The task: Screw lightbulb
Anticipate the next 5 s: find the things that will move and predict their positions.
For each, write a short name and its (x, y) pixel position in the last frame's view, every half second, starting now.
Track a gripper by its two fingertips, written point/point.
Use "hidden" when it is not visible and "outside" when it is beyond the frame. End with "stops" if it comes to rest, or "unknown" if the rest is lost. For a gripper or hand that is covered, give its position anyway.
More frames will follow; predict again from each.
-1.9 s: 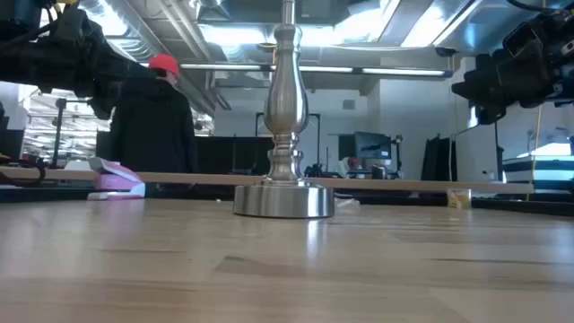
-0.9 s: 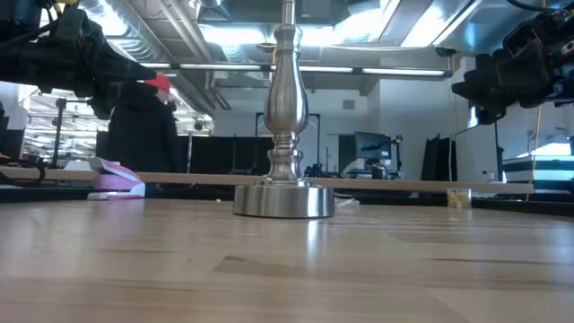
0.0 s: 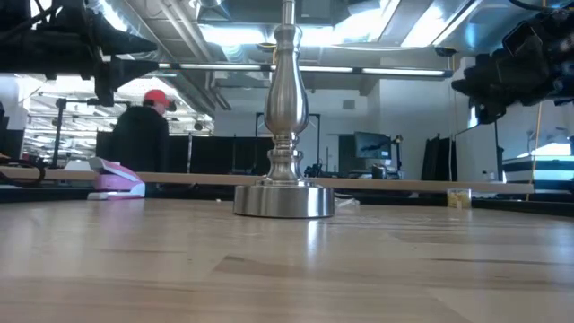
robot's left gripper: (160, 68)/(159, 53) (170, 79)/(170, 68) (205, 28)/(200, 10) outside outside outside outside (563, 90)/outside outside outside outside
robot's right gripper: (466, 72)/(455, 84) (462, 32)/(452, 50) outside/(464, 11) outside outside outside outside outside outside outside outside

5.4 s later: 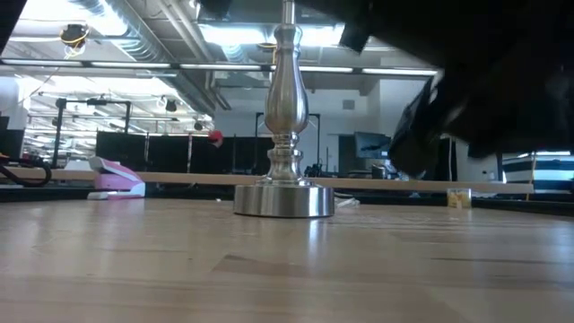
white lightbulb: hidden hidden (549, 20) (526, 55) (522, 69) (517, 83) (513, 84) (510, 65) (508, 45) hidden hidden
robot's left gripper: outside outside outside outside outside (426, 2)/outside (426, 48)/outside (438, 44)/(476, 15) (440, 24)/(464, 6) outside outside
robot's right gripper: outside outside outside outside/(486, 2) outside/(491, 15) (498, 37)/(468, 51) (494, 36)/(466, 52) (483, 38)/(458, 54) outside/(452, 42) outside outside

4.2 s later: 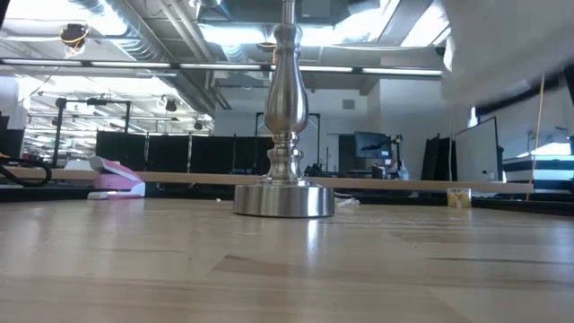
white lightbulb: (507, 38) hidden hidden hidden (413, 1) (413, 2) (413, 3) hidden hidden hidden hidden

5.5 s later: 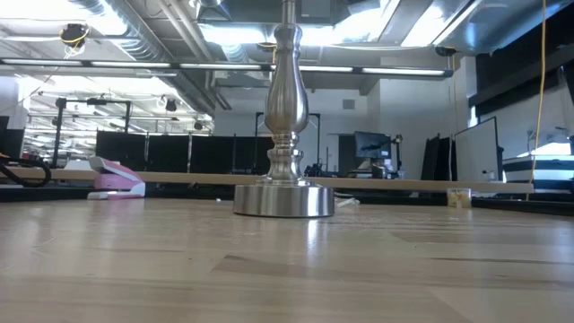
brushed metal lamp base: (285, 126) (285, 126) (285, 126) (292, 118) (298, 111) (302, 115) (303, 117) (305, 118) (305, 118) (297, 120) (297, 121)
robot's left gripper: outside (218, 45)/(234, 29) (268, 69)/(278, 56) (295, 81)/(307, 65) (310, 53)/(314, 38) (328, 48)/(332, 34) (329, 35)/(332, 20) (329, 33)/(332, 17) (328, 33)/(332, 18) (315, 47)/(324, 37) (309, 55)/(321, 48)

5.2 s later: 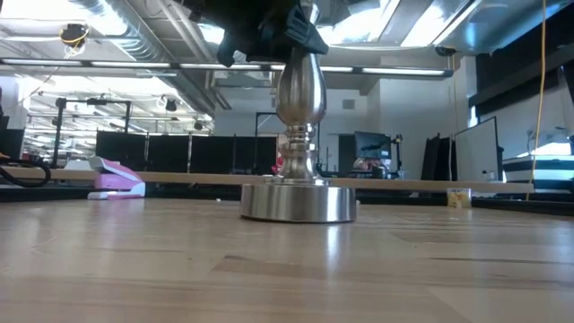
robot's left gripper: (312, 56)/(324, 49) (303, 28)/(330, 2) (328, 54)/(335, 31) (329, 35)/(330, 24) (315, 44)/(323, 37) (319, 49)/(332, 43) (317, 41)/(340, 27) (312, 10)/outside (307, 51)/(325, 36) (317, 59)/(328, 43) (329, 49)/(334, 38)

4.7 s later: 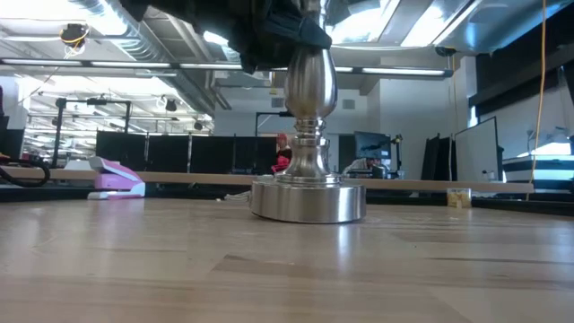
brushed metal lamp base: (309, 119) (307, 119) (307, 118) (310, 115) (310, 111) (306, 112) (295, 118) (288, 119) stops
robot's left gripper: (320, 65)/(329, 49) (327, 49)/(332, 38) (321, 44)/(325, 32) (324, 30)/(325, 15) (325, 24)/(326, 8) (324, 21)/(328, 8) (310, 35)/(318, 26) (305, 43)/(315, 35) (302, 42)/(320, 23) (301, 53)/(306, 32) (303, 72)/(291, 53)

